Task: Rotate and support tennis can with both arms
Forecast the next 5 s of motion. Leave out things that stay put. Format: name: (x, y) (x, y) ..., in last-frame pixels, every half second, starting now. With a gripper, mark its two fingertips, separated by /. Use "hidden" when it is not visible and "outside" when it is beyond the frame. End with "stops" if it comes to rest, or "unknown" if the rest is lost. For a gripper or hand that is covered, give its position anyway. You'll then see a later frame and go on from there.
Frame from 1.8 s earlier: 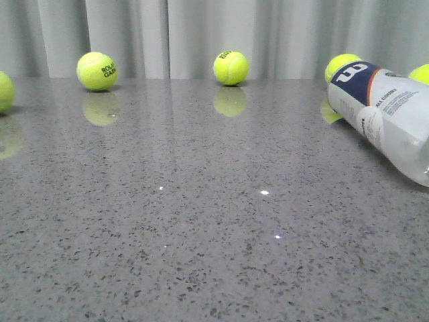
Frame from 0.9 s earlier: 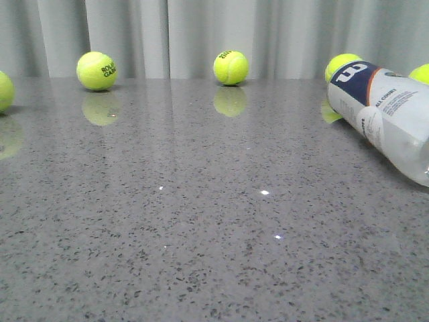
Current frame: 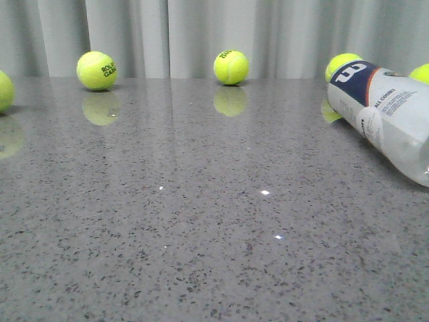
white and blue Wilson tennis can: (385, 115) (385, 115) (392, 106) (324, 46) (285, 61) (254, 96) (246, 110) (245, 118) (248, 125) (247, 123) (245, 118)
robot's right gripper: outside (420, 122)/outside (413, 132)/outside (344, 62)/(369, 63) (293, 123)/(287, 99) (285, 153)/(277, 127) (288, 159)/(277, 127) (288, 127)/(278, 98) (293, 37)/(293, 37) (348, 39)/(348, 39) outside

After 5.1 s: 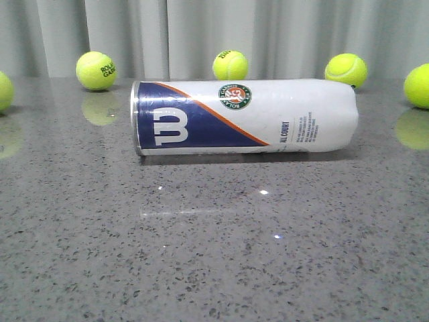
white and blue Wilson tennis can: (244, 117) (247, 124) (245, 121) (245, 119) (247, 123) (245, 119) (261, 103) (236, 31) (154, 29) (121, 33) (120, 42)
robot's left gripper: outside outside outside outside (89, 119)/(120, 69) (199, 120)/(222, 80) (232, 78)/(233, 74) outside outside outside outside

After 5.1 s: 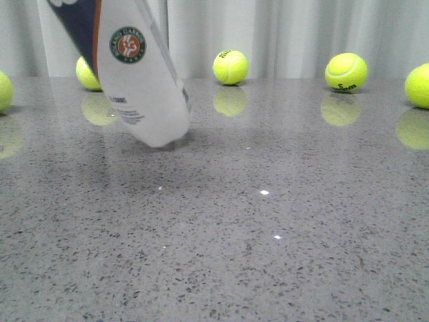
white and blue Wilson tennis can: (120, 44) (118, 37) (117, 37) stops
robot's left gripper: outside outside outside outside outside (6, 31)/(6, 31) outside outside outside stops

